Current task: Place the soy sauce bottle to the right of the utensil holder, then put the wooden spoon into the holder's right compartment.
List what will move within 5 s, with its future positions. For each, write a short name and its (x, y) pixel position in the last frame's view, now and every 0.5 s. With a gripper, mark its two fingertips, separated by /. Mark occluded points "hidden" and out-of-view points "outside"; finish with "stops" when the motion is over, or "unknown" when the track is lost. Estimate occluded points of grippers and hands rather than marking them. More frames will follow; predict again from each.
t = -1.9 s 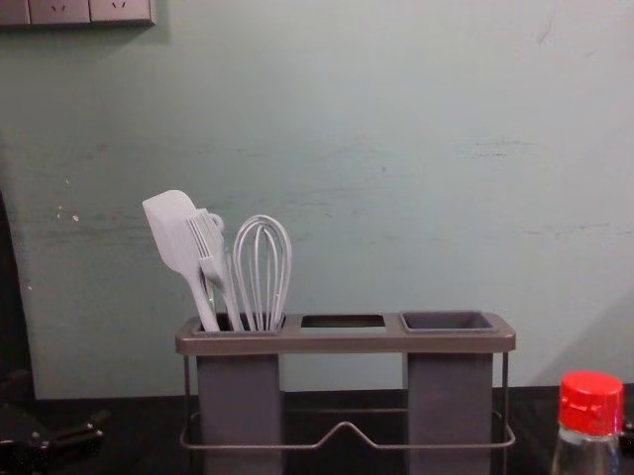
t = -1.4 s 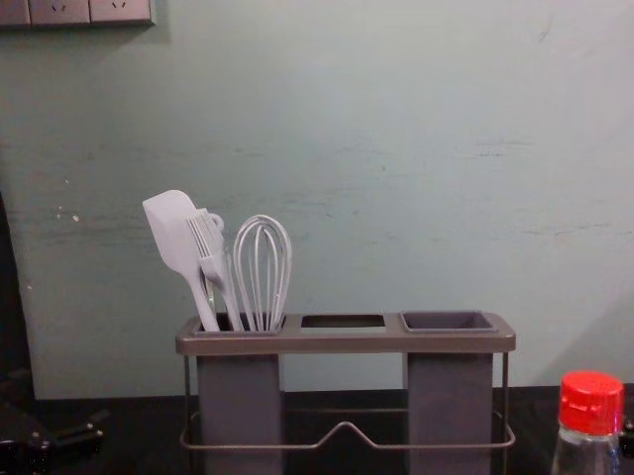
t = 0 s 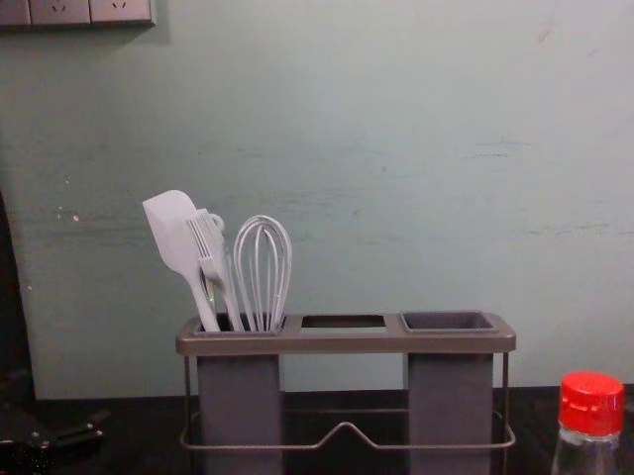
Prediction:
soy sauce bottle with red cap: (588, 435) (588, 435) (588, 435) (588, 435) (588, 435) (593, 431) (597, 426) (617, 411) (617, 398) (590, 393) (566, 392)
robot's right gripper: outside outside (624, 365)/outside (560, 414)/(625, 363) (522, 440)/(589, 386) (531, 421)/(574, 388) (552, 397)/(578, 378) (590, 330)/(616, 313) (605, 303)/(631, 292) (565, 306)/(590, 298) (533, 310)/(558, 304)

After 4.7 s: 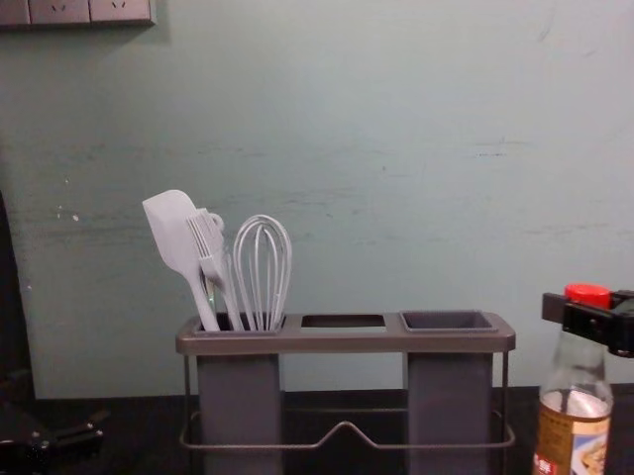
soy sauce bottle with red cap: (578, 391) (559, 393) (553, 394) (542, 400) stops
robot's right gripper: (549, 307)/(573, 300) (530, 311)/(555, 304) (528, 307)/(556, 301) (531, 269)/(591, 260) (537, 269)/(606, 253) (497, 339)/(565, 302) outside/(471, 441) outside/(442, 472) outside/(444, 470) outside outside

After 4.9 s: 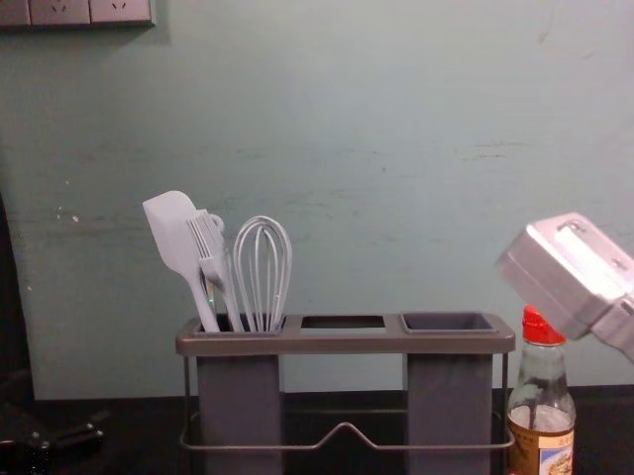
wooden spoon: hidden hidden hidden hidden hidden hidden hidden (427, 469) (517, 382) (541, 354) (542, 322)
robot's right gripper: outside outside outside outside outside outside outside outside (443, 339)/(503, 306) (448, 326)/(508, 295) (469, 260)/(531, 234)

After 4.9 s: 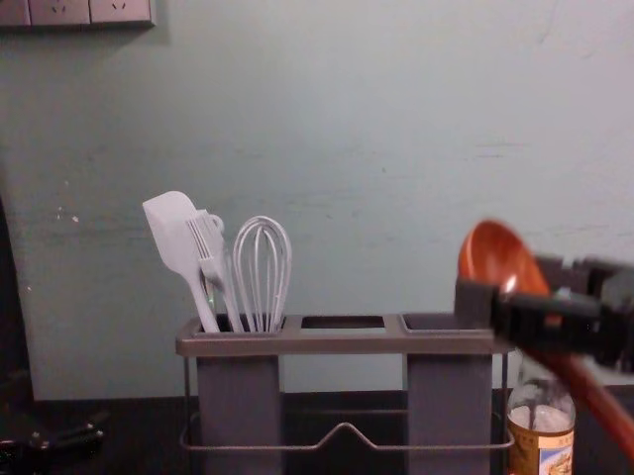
wooden spoon: (547, 343) (521, 238) (469, 195) (421, 177) (392, 187) (387, 225) (408, 250) (421, 320) (422, 332) stops
robot's right gripper: (461, 308)/(522, 278) (436, 142)/(495, 130) (379, 103)/(431, 101) (350, 112)/(400, 104) (323, 127)/(373, 113) (319, 168)/(369, 148) (345, 193)/(396, 172) (356, 193)/(419, 171) (357, 183)/(420, 163) (370, 181)/(441, 162) (395, 218)/(481, 192)

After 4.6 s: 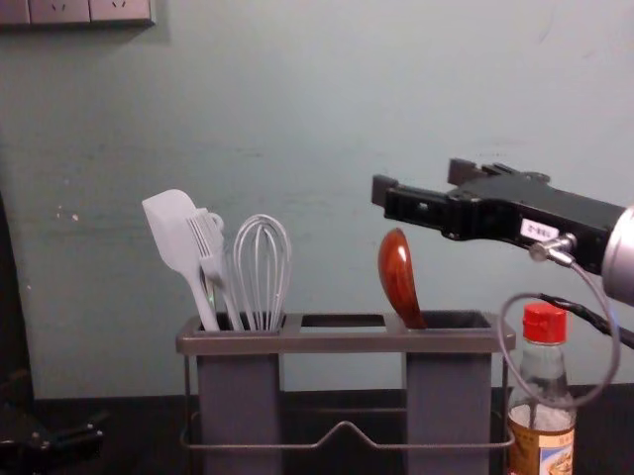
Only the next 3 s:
robot's right gripper: (379, 191)/(452, 171) (396, 224)/(485, 198) (486, 317)/(578, 286) outside (574, 365)/outside (560, 376)/(631, 339) (578, 378)/outside

